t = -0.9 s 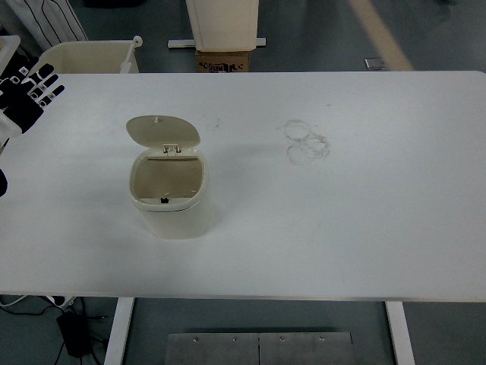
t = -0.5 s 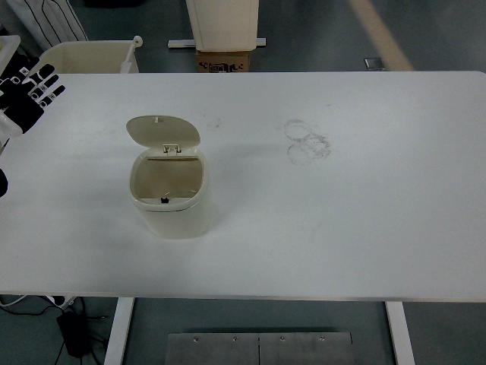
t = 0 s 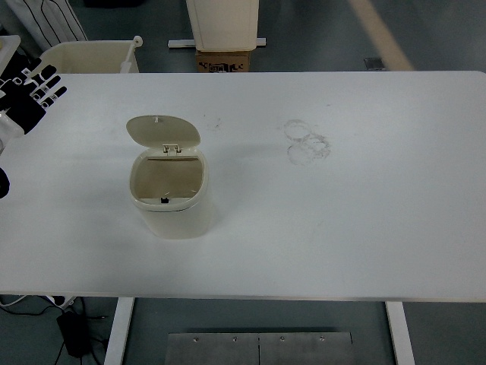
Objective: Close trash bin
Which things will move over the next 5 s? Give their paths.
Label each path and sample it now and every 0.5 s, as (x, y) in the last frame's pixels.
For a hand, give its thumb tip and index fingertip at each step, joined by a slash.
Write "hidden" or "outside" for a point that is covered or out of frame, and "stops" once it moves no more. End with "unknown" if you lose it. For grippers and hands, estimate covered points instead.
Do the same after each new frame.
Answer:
cream trash bin lid: (163, 132) (163, 132) (163, 132) (163, 132) (163, 132) (163, 132) (162, 135) (162, 144) (164, 160) (166, 170) (167, 174)
black and white robot hand: (40, 60)/(52, 67) (43, 72)/(55, 78) (36, 44)/(52, 47) (97, 15)/(112, 14) (208, 17)/(206, 3) (235, 109)/(236, 79) (205, 142)/(209, 109) (181, 174)/(184, 139) (164, 198)/(163, 165) (154, 214)/(154, 180) (157, 223)/(157, 189)

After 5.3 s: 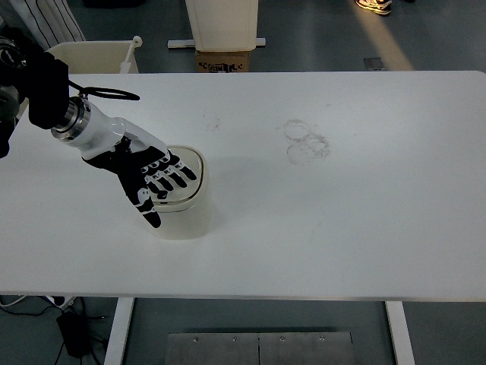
black and white robot hand: (158, 226)/(157, 192) (158, 227)/(157, 193) (155, 227)/(155, 193) (182, 165)/(178, 135) (202, 75)/(197, 54) (203, 6)/(199, 0) outside (23, 12)/(37, 16) (18, 47)/(30, 54) (17, 73)/(31, 78) (18, 75)/(32, 80)

